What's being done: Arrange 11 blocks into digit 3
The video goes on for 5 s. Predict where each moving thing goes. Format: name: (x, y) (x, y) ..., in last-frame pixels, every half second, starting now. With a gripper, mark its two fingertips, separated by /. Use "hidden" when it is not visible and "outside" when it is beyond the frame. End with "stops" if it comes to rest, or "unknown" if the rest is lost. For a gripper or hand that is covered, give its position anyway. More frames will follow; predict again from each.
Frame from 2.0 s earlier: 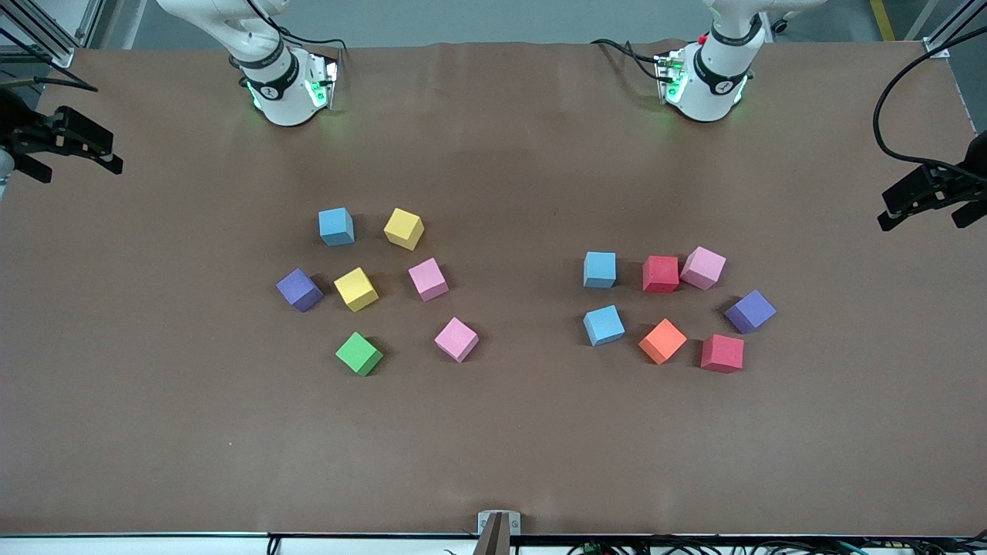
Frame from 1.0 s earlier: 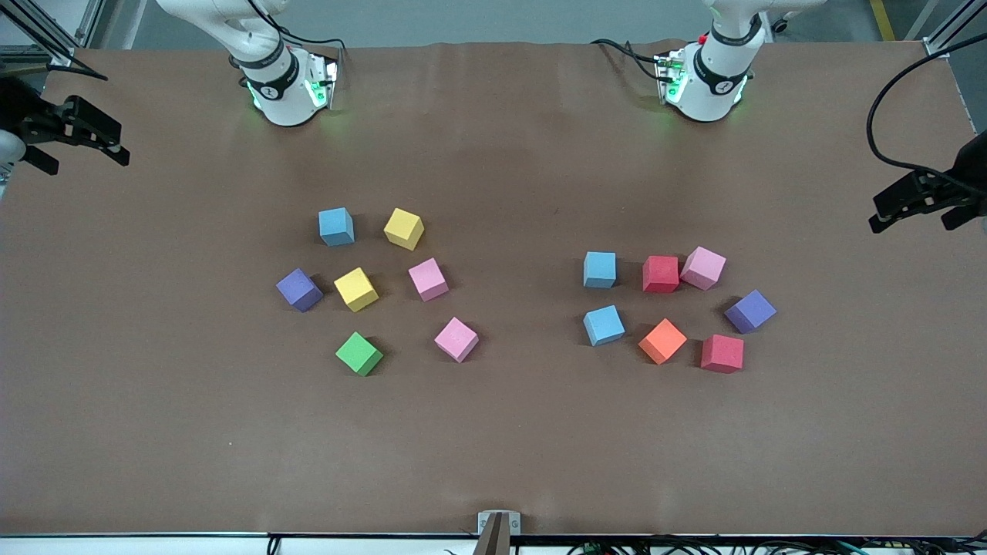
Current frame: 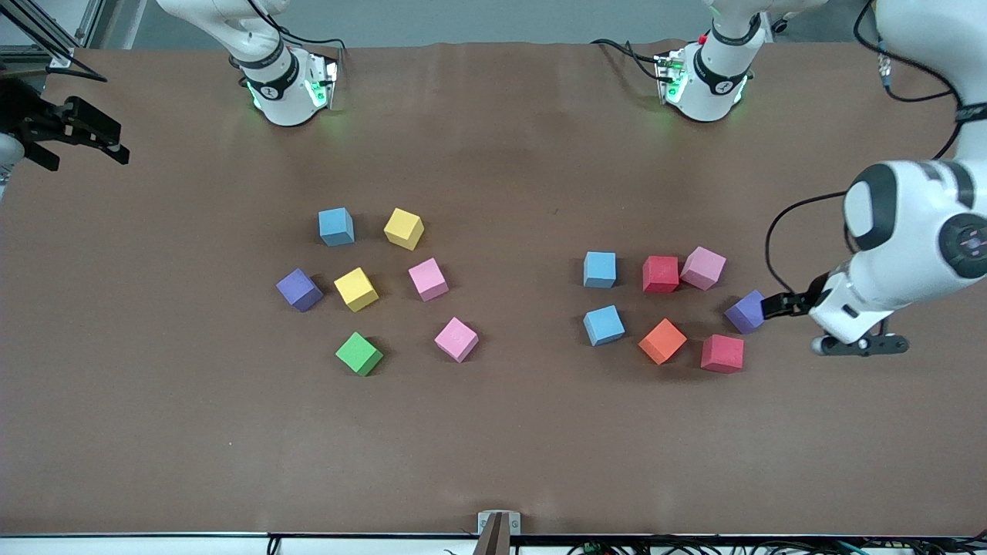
red cube: (722, 353) (722, 353) (722, 353) (722, 353) (720, 354) (701, 326) (603, 268) hidden (502, 209) (492, 201) (491, 202)
robot's left gripper: (768, 316)/(817, 314) (725, 344)/(770, 345) (713, 354)/(757, 355) (705, 358)/(747, 360) (709, 361)/(735, 363) (691, 330)/(719, 331) (586, 262)/(614, 262) (516, 221)/(542, 218) (489, 212)/(512, 209) (479, 203)/(502, 201) (477, 205)/(500, 205)
robot's right gripper: (61, 165)/(126, 159) (59, 167)/(124, 160) (63, 162)/(127, 155) (56, 158)/(119, 153) (46, 147)/(111, 142) (5, 137)/(73, 138) (49, 194)/(110, 192) (126, 199)/(178, 208) (199, 202)/(246, 220) (267, 207)/(310, 227) (292, 218)/(332, 237)

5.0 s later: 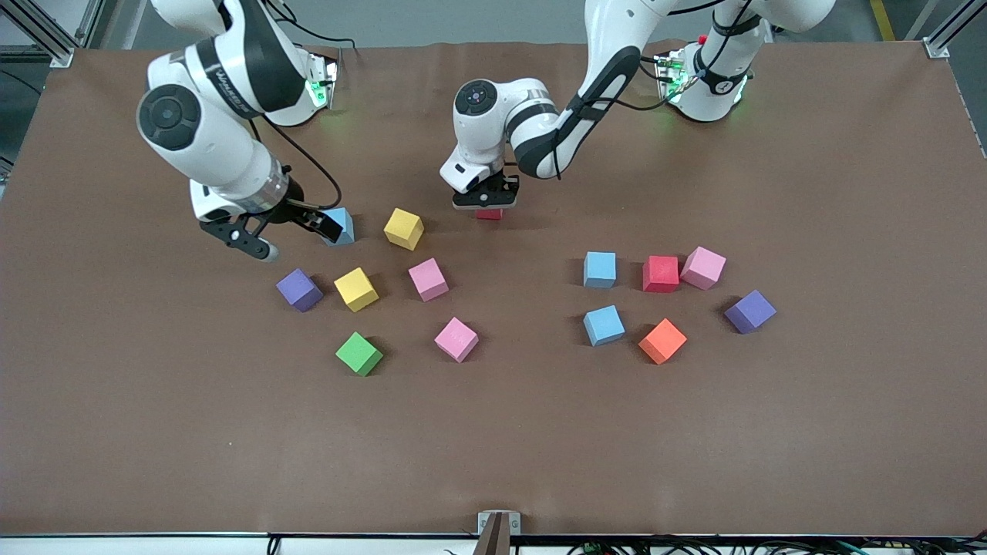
light blue cube: (600, 270) (600, 270) (600, 270) (600, 270) (600, 270) (600, 270) (598, 270) (584, 264) (553, 229) (543, 213) (533, 206)
yellow cube: (404, 228) (404, 228) (404, 228) (404, 228) (404, 228) (404, 228) (403, 230) (410, 227) (426, 213) (428, 211) (434, 206)
robot's left gripper: (477, 205)/(500, 205) (468, 209)/(506, 207) (514, 247)/(557, 244) (574, 266)/(617, 263) (582, 266)/(623, 264) (581, 270)/(620, 270) (582, 276)/(607, 275) (569, 271)/(593, 267) (542, 232)/(562, 220) (538, 220)/(549, 201) (537, 217)/(538, 196)
robot's right gripper: (294, 218)/(334, 237) (321, 213)/(360, 232) (341, 213)/(377, 231) (358, 214)/(394, 230) (381, 219)/(414, 234) (387, 221)/(420, 236) (392, 224)/(413, 234) (406, 215)/(416, 232) (424, 202)/(428, 221) (425, 201)/(429, 220) (433, 196)/(436, 215)

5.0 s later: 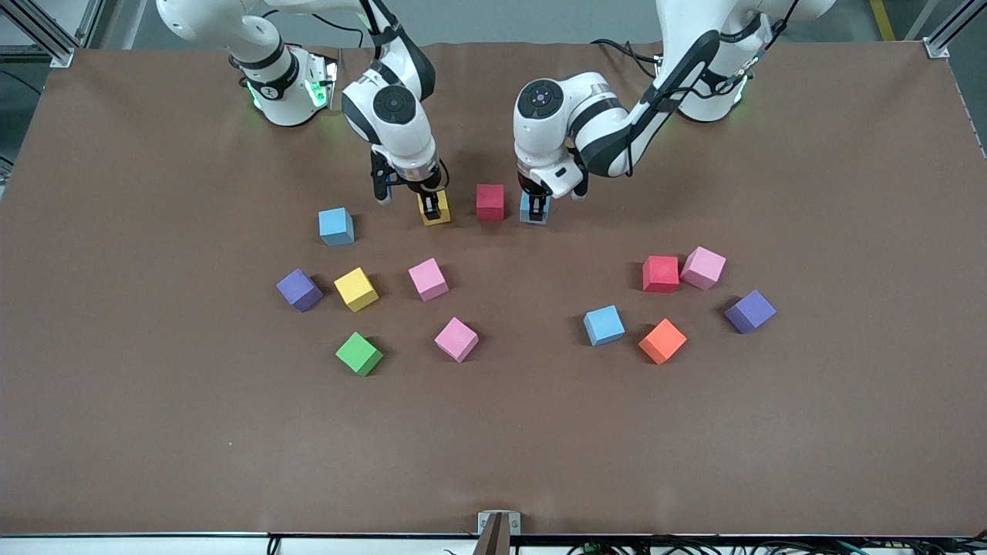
yellow cube: (433, 207) (438, 205) (444, 204) (447, 202) (447, 202) (447, 202) (450, 204) (453, 204) stops
robot's left gripper: (537, 217)/(538, 196) (532, 214)/(531, 194) (531, 217)/(530, 197) (519, 218)/(519, 198) (517, 217)/(516, 197) (517, 230)/(517, 196) (531, 238)/(528, 201) (555, 262)/(558, 224) (571, 292)/(593, 258) (575, 310)/(607, 282) (580, 311)/(619, 291)
robot's right gripper: (432, 196)/(435, 215) (437, 195)/(440, 214) (443, 193)/(446, 212) (446, 192)/(449, 211) (447, 192)/(449, 212) (448, 192)/(449, 212) (450, 194)/(452, 213) (454, 194)/(455, 213) stops

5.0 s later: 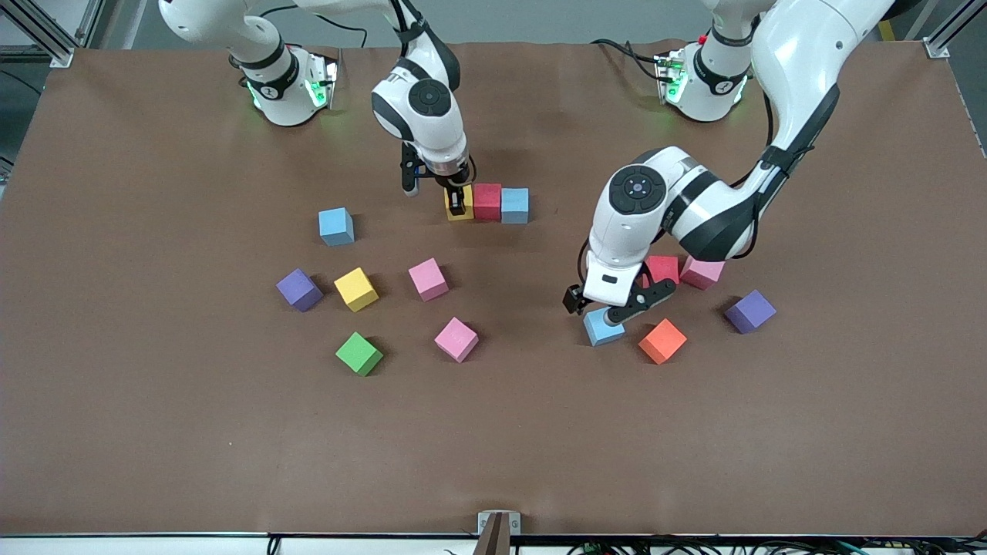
light blue cube: (603, 325) (603, 325) (603, 325) (603, 325) (603, 325) (603, 325) (603, 325) hidden hidden (618, 336) (620, 336)
robot's left gripper: (579, 311)/(618, 291) (588, 320)/(627, 300) (584, 336)/(620, 313) (584, 335)/(620, 315) (585, 330)/(623, 314) (588, 329)/(626, 314) (589, 329)/(626, 313) (594, 328)/(619, 317) (599, 333)/(620, 323) (610, 337)/(631, 327) (612, 337)/(634, 327)
robot's right gripper: (459, 192)/(460, 211) (459, 192)/(460, 211) (459, 192)/(460, 212) (461, 192)/(462, 219) (460, 192)/(462, 225) (459, 187)/(461, 220) (444, 170)/(452, 206) (390, 173)/(411, 204) (340, 192)/(358, 225) (323, 203)/(334, 237) (327, 206)/(337, 238)

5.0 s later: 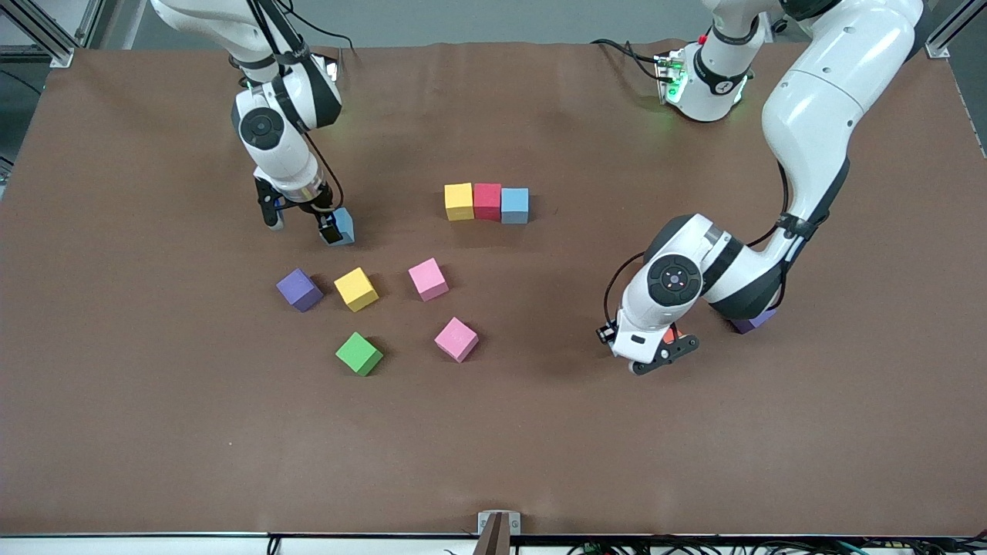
light blue cube: (336, 227) (336, 227) (340, 231) (376, 234) (421, 233) (437, 231) (447, 233) (450, 233) (454, 236) (458, 230) (460, 230)
robot's right gripper: (327, 207)/(337, 239) (331, 216)/(338, 238) (336, 222)/(343, 242) (372, 225)/(383, 245) (411, 226)/(432, 238) (418, 232)/(446, 233) (432, 236)/(459, 233) (435, 236)/(461, 232) (439, 238)/(465, 234) (446, 232)/(471, 231) (447, 232)/(472, 231)

